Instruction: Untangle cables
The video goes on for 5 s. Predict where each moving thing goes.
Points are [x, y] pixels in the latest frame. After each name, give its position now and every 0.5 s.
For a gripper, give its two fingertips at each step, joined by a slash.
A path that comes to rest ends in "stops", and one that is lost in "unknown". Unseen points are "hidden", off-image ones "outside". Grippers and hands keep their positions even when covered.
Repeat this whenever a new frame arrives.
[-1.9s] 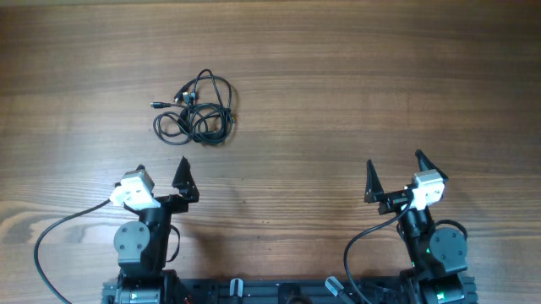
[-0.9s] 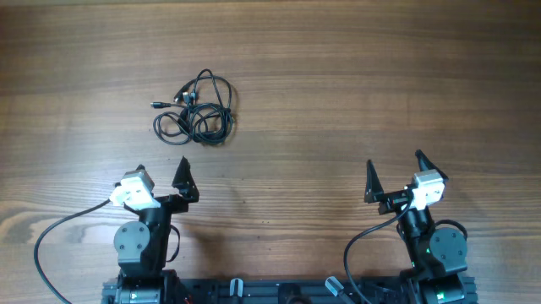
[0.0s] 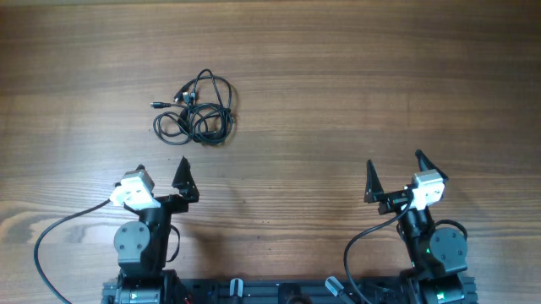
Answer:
robot's left gripper: [143, 166]/[183, 159] [116, 158]/[163, 153] [99, 125]/[151, 101] [165, 109]/[165, 109] [180, 115]/[180, 115] [183, 115]/[199, 109] [189, 119]/[200, 114] [182, 122]/[194, 119] [191, 120]/[191, 120] [178, 110]/[178, 110] [194, 137]/[201, 133]

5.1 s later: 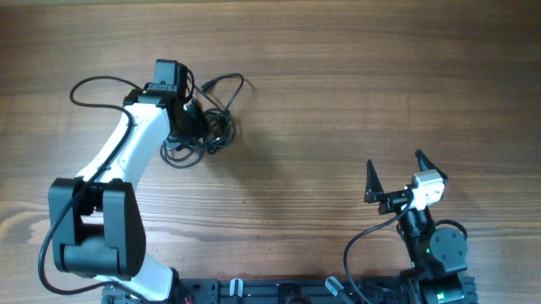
tangled black cables: [204, 126] [204, 126] [200, 120] [255, 117] [256, 122] [263, 130] [266, 133] [268, 133] [266, 143] [230, 147] [219, 136]
robot's left gripper: [191, 139]/[205, 131] [193, 138]/[207, 131] [198, 128]/[198, 128] [237, 118]/[237, 118] [239, 123]/[239, 123] [248, 127]/[248, 127] [253, 128]/[253, 128] [253, 128]/[253, 128] [229, 137]/[229, 137] [182, 140]/[182, 140] [178, 143]/[180, 142]
robot's right gripper: [370, 161]/[415, 152] [370, 161]/[415, 152] [364, 163]/[404, 152] [328, 122]/[362, 114] [291, 135]/[309, 137] [285, 129]/[294, 132] [284, 128]/[291, 132] [286, 130]/[287, 131] [304, 143]/[305, 143] [316, 146]/[316, 146] [315, 144]/[316, 144]

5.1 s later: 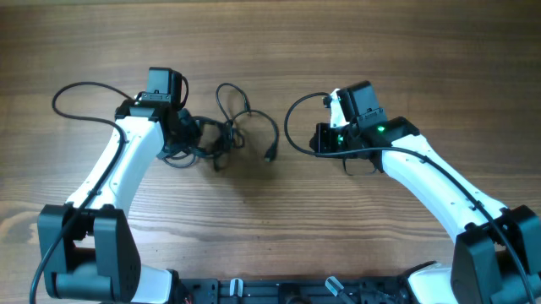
tangled black cables: [217, 135] [216, 135] [219, 138] [227, 142] [233, 146] [234, 148] [234, 148] [243, 144] [267, 135] [261, 130] [242, 134]
robot's left gripper: [183, 142]/[187, 139] [189, 132]/[212, 121] [207, 137]/[209, 136] [220, 124]/[220, 124] [245, 135]/[246, 135] [240, 141]/[240, 141] [239, 143]/[240, 143] [227, 146]/[227, 146] [227, 147]/[227, 147] [210, 136]/[210, 136] [194, 109]/[194, 109]
robot's right gripper: [311, 144]/[314, 144] [295, 144]/[307, 144] [290, 141]/[302, 140] [276, 136]/[292, 131] [270, 144]/[283, 138] [264, 155]/[285, 150] [265, 155]/[282, 154] [288, 145]/[289, 145] [321, 140]/[321, 140] [302, 120]/[302, 120] [293, 117]/[293, 117]

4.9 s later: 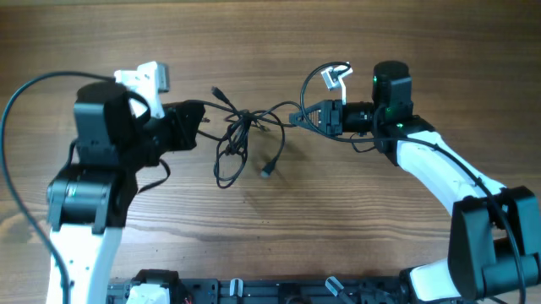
tangled black cables: [241, 134] [249, 131] [262, 131] [277, 133] [259, 151] [249, 165] [249, 165] [247, 165] [242, 164] [230, 159] [228, 154]
robot's left gripper: [198, 106]/[198, 106] [187, 126]/[187, 126] [186, 133]/[189, 132] [189, 139]/[192, 138] [205, 128]/[212, 125] [238, 148]/[254, 148] [246, 143]/[263, 146] [243, 148]/[258, 150] [234, 149]/[237, 149] [168, 166]/[169, 165] [136, 176]/[136, 176]
robot's right gripper: [293, 118]/[293, 119] [295, 119]/[295, 119] [310, 118]/[311, 119] [312, 128]/[312, 128] [280, 169]/[280, 169] [279, 167]/[279, 167] [281, 163]/[281, 163] [281, 163]/[281, 163] [281, 163]/[281, 163] [291, 156]/[291, 156] [327, 156]/[327, 156]

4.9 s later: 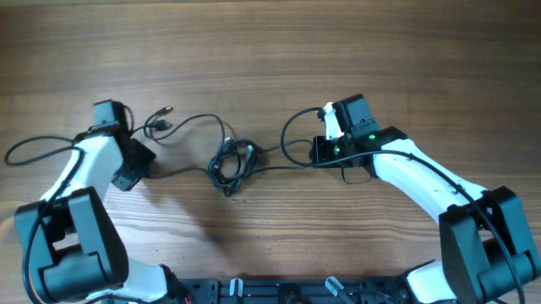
tangled black cables: [225, 155] [242, 148] [265, 142] [271, 142] [270, 144] [270, 144] [269, 144] stops
robot's left gripper: [139, 174]/[140, 174] [142, 173]/[142, 173] [150, 175]/[150, 175] [135, 174]/[135, 173] [133, 172]/[143, 157] [130, 136]/[147, 111] [209, 153]/[236, 139] [247, 165]/[276, 153] [249, 130]/[274, 122] [296, 129]/[323, 135] [309, 144]/[312, 145]
robot's right gripper: [314, 155]/[315, 155] [354, 157]/[354, 157] [384, 141]/[385, 142] [408, 136]/[414, 142] [370, 135]/[385, 145] [315, 138]/[332, 142] [301, 142]/[319, 149] [299, 140]/[319, 149] [297, 132]/[320, 140] [370, 114]/[394, 135] [368, 122]/[394, 142]

